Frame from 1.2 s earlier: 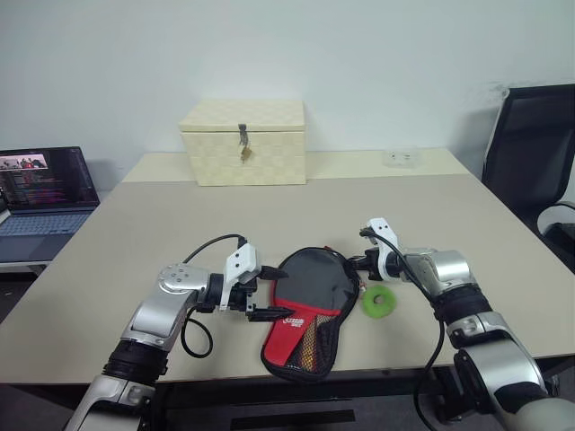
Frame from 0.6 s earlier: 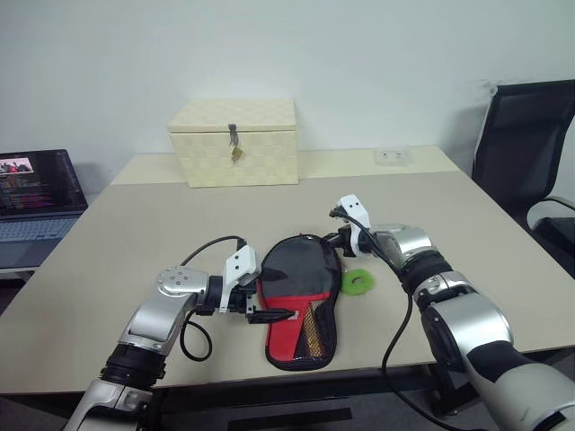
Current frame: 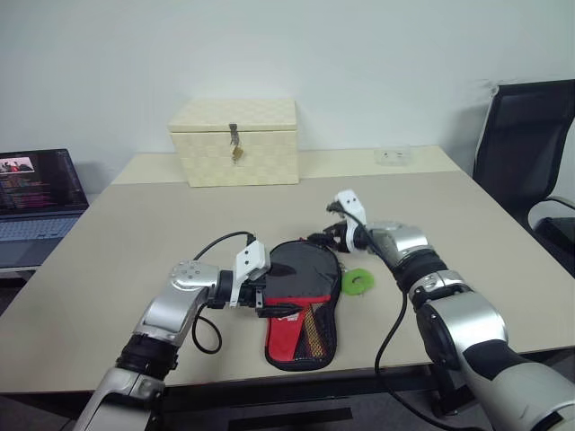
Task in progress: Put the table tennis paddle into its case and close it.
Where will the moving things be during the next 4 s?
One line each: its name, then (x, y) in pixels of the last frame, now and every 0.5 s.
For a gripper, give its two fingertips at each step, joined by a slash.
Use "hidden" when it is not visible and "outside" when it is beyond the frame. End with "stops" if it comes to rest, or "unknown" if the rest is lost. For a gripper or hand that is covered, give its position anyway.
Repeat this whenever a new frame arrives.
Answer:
red and black paddle case: (302, 304) (313, 303) (311, 302) (311, 302) (315, 302) stops
green ring zipper charm: (357, 281) (369, 284) (366, 284) (367, 287) (373, 312) (367, 376) (355, 393) (341, 380) (347, 391)
left gripper: (296, 271)/(303, 309) (312, 268)/(318, 300) (316, 267)/(322, 298) (316, 267)/(323, 298) (320, 268)/(327, 299) (328, 270)/(336, 301) (331, 270)/(340, 301) (331, 269)/(341, 301) (277, 261)/(291, 292)
right gripper: (322, 231)/(306, 238) (371, 238)/(352, 254) (363, 269)/(348, 297) (364, 284)/(358, 302) (374, 314)/(372, 323) (368, 376)/(367, 389) (360, 382)/(360, 404) (350, 350)/(353, 384) (366, 266)/(360, 286)

